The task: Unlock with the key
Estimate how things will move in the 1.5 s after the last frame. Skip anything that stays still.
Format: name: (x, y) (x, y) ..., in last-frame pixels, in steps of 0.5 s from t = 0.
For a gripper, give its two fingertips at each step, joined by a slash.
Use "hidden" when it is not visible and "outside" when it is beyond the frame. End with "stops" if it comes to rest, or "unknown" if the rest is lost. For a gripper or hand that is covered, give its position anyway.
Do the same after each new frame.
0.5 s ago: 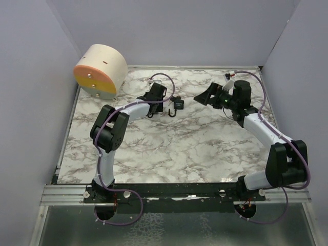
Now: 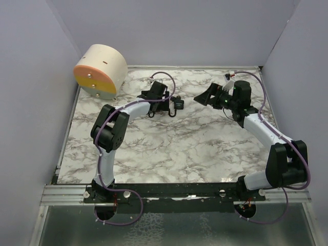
robot's left gripper: (149, 107)/(165, 107) (137, 93)/(154, 91) (122, 108)/(139, 103) (120, 116)/(136, 110)
robot's right gripper: (195, 98)/(206, 101) (196, 102)/(208, 104) (200, 103)/(214, 106) (199, 110)/(212, 113)

